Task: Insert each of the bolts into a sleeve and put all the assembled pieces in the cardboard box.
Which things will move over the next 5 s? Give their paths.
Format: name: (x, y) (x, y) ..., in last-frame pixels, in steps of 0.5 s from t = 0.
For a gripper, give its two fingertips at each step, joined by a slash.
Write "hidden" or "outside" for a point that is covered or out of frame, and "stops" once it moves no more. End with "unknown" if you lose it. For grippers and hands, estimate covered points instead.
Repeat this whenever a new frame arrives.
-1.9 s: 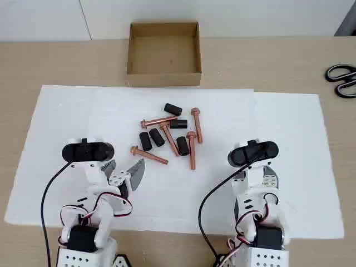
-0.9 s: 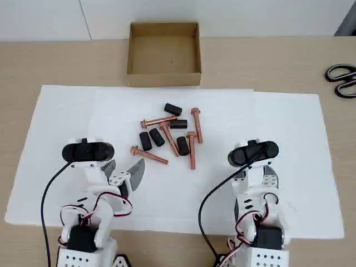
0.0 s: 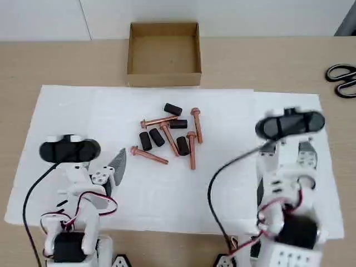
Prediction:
copper bolt: (192, 150) (192, 150) (192, 150) (192, 150) (192, 150) (191, 150) (191, 150) (191, 150) (192, 150) (196, 150) (200, 150)
left gripper: (93, 153)/(125, 148) (80, 140)/(112, 135) stops
right gripper: (268, 142)/(303, 141) (206, 133)/(235, 128) (179, 137)/(204, 131) (170, 140)/(192, 135) (170, 142)/(191, 139) (168, 144)/(189, 140) (169, 144)/(190, 140) (170, 144)/(191, 140) (173, 145)/(194, 141) (176, 146)/(196, 143) (178, 146)/(194, 143)

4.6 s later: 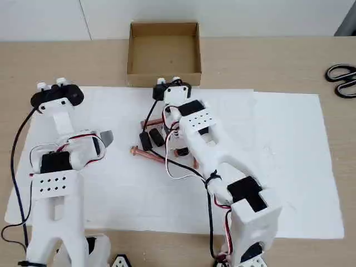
right gripper: (177, 146)/(197, 143) (179, 146)/(194, 143) (180, 146)/(190, 144) (179, 137)/(189, 134) (202, 121)/(212, 120) (218, 123)/(229, 123) (216, 147)/(227, 146) (214, 153)/(226, 152) (212, 153)/(225, 152) stops

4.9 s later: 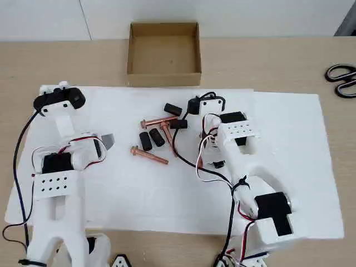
copper bolt: (149, 155) (149, 155) (149, 155) (149, 155) (149, 155) (149, 155) (149, 157) (148, 156) (144, 155) (139, 156) (139, 156)
copper bolt: hidden hidden (214, 125) (214, 125) (214, 125) (214, 125) (214, 125) (214, 125) (212, 128) (208, 134) (208, 136)
copper bolt: (202, 150) (202, 150) (202, 150) (202, 150) (202, 150) (202, 150) (202, 150) (202, 150) (197, 153) (190, 158) (190, 160)
copper bolt: (170, 139) (170, 139) (170, 139) (170, 139) (170, 139) (170, 139) (170, 139) (170, 139) (166, 140) (161, 142) (160, 143)
black sleeve: (179, 124) (179, 124) (179, 124) (179, 124) (179, 124) (179, 124) (179, 124) (179, 124) (176, 126) (172, 129) (172, 130)
white paper sheet: (169, 160) (169, 160) (169, 160) (169, 160) (169, 160) (169, 160) (169, 160) (169, 160) (166, 160) (161, 161) (160, 161)
left gripper: (81, 143)/(113, 136) (82, 145)/(114, 139) (93, 147)/(126, 140) (120, 145)/(150, 138) (140, 149)/(169, 144) (140, 158)/(168, 150) (138, 170)/(162, 157) (139, 170)/(160, 158) (139, 166)/(154, 158) (138, 163)/(145, 159) (139, 163)/(145, 160)
right gripper: (210, 154)/(222, 152) (212, 154)/(222, 152) (217, 146)/(228, 145) (226, 140)/(237, 139) (232, 139)/(243, 139) stops

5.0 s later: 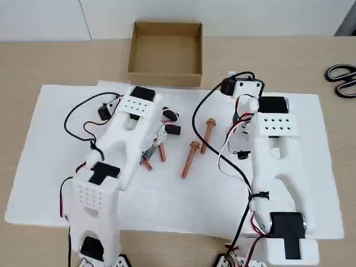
copper bolt: (139, 156) (139, 152) (118, 159) (118, 159) (121, 159) (123, 159) (123, 159) (123, 159) (123, 159) (120, 152) (117, 146)
left gripper: (139, 163)/(145, 160) (134, 159)/(141, 159) (115, 165)/(122, 166) (115, 165)/(122, 166) (116, 165)/(131, 167) (118, 156)/(138, 158) (118, 157)/(137, 160) (116, 156)/(135, 159) (116, 155)/(135, 157) (114, 147)/(129, 149) (112, 139)/(123, 140)
right gripper: (234, 139)/(245, 139) (234, 137)/(245, 137) (234, 136)/(245, 136) (234, 136)/(245, 136) (232, 136)/(243, 136) (230, 136)/(241, 136) stops

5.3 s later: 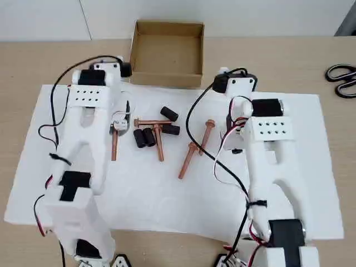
black sleeve: hidden hidden (238, 135) (214, 148) (205, 153) (203, 155) (202, 156) (200, 157) stops
copper bolt: (115, 142) (124, 131) (133, 121) (158, 123) (187, 119) (192, 119) (192, 121) (192, 124) (194, 128) (196, 131) (194, 132)
left gripper: (111, 133)/(120, 135) (120, 123)/(129, 124) (128, 112)/(139, 113) (154, 114)/(164, 115) (182, 108)/(193, 109) (188, 108)/(199, 110) (187, 111)/(199, 112) (187, 115)/(199, 116) (189, 120)/(201, 121) (191, 122)/(203, 124) (188, 123)/(200, 125)
right gripper: (227, 135)/(238, 135) (228, 134)/(241, 132) (230, 133)/(244, 130) (205, 147)/(220, 143) (197, 153)/(212, 148) (195, 155)/(209, 150) (193, 157)/(208, 151) (192, 158)/(206, 152) stops

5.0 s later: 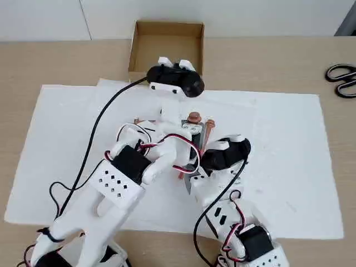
black sleeve: (198, 159) (199, 159) (199, 158) (200, 158) (202, 157) (206, 154) (214, 134) (215, 84) (197, 47) (188, 50) (185, 56)
copper bolt: (194, 132) (195, 137) (196, 141) (198, 146) (200, 148) (205, 148) (214, 131) (215, 80) (197, 44) (188, 48) (185, 54)
left gripper: (188, 123)/(200, 125) (189, 129)/(201, 131) (190, 134)/(202, 137) (191, 139)/(204, 142) (171, 134)/(190, 134) (120, 113)/(154, 105) (86, 110)/(129, 99) (81, 122)/(123, 118) stops
right gripper: (190, 159)/(204, 154) (190, 159)/(205, 154) (191, 159)/(205, 153) (191, 159)/(206, 153) (193, 157)/(208, 152) (197, 153)/(212, 149) (206, 133)/(221, 129) (208, 82)/(221, 79) (192, 47)/(203, 44) (183, 50)/(194, 47) (180, 56)/(190, 53)

